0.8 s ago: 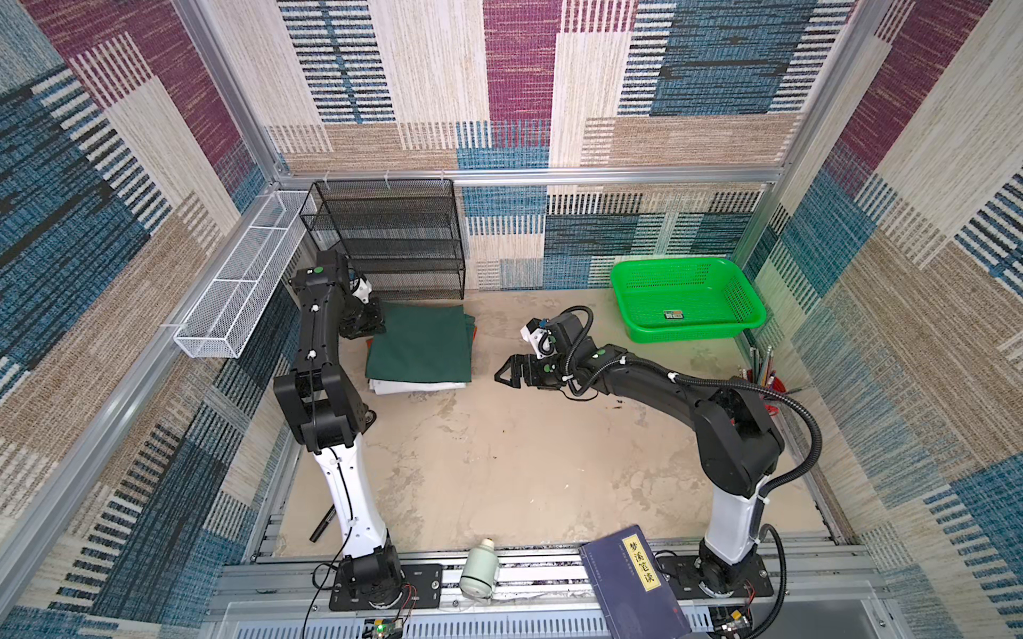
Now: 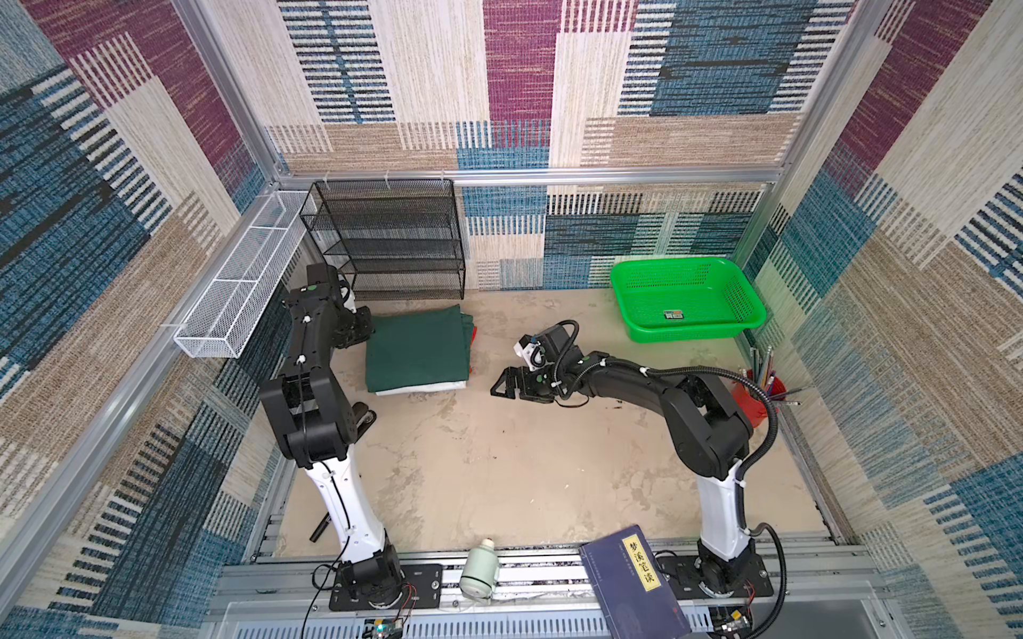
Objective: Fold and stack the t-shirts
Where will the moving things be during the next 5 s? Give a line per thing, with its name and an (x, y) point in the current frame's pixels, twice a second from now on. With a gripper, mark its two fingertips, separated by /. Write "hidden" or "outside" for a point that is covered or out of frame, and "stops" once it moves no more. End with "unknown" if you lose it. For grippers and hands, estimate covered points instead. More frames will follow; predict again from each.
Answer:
left gripper: (374, 334)/(372, 327) (381, 333)/(380, 325) (382, 340)/(382, 332) (380, 353)/(380, 345) (377, 366)/(377, 358) (380, 380)/(380, 372) (382, 366)/(382, 358) (436, 332)/(434, 324) (466, 325)/(465, 318) (471, 339)/(470, 333) (469, 373)/(469, 366)

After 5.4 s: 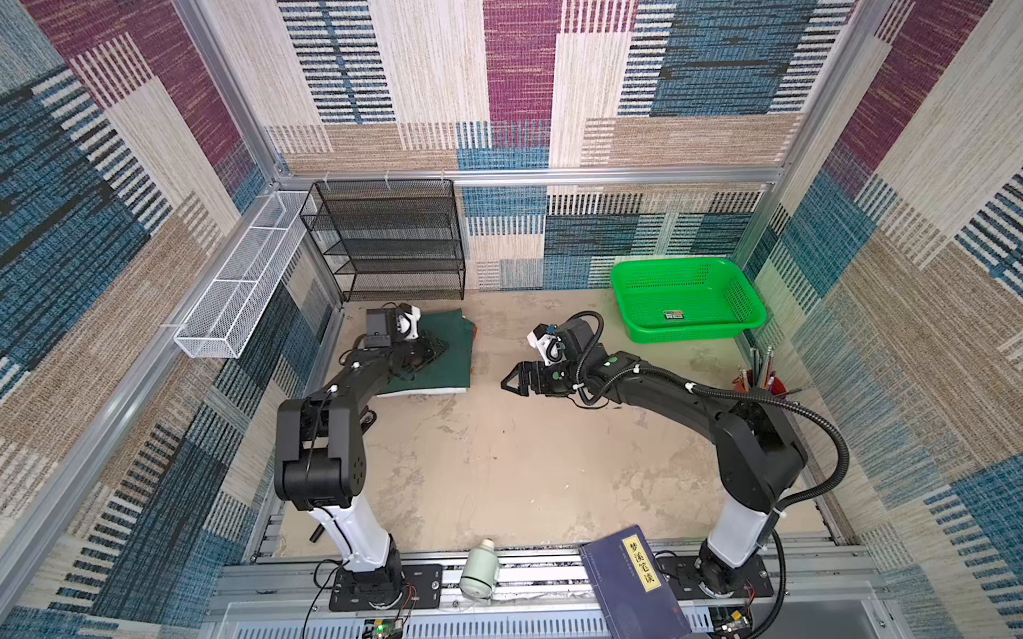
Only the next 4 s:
left gripper: (446, 350)/(446, 343) (428, 332)/(433, 323) (411, 324)/(420, 309) (414, 431)/(409, 396) (420, 458)/(409, 425) (430, 439)/(425, 404) (436, 420)/(433, 388) stops
right gripper: (500, 385)/(516, 366) (506, 369)/(523, 352) (519, 360)/(536, 342) (633, 431)/(630, 393) (657, 436)/(667, 395) (647, 427)/(649, 390) (649, 406)/(651, 369) stops

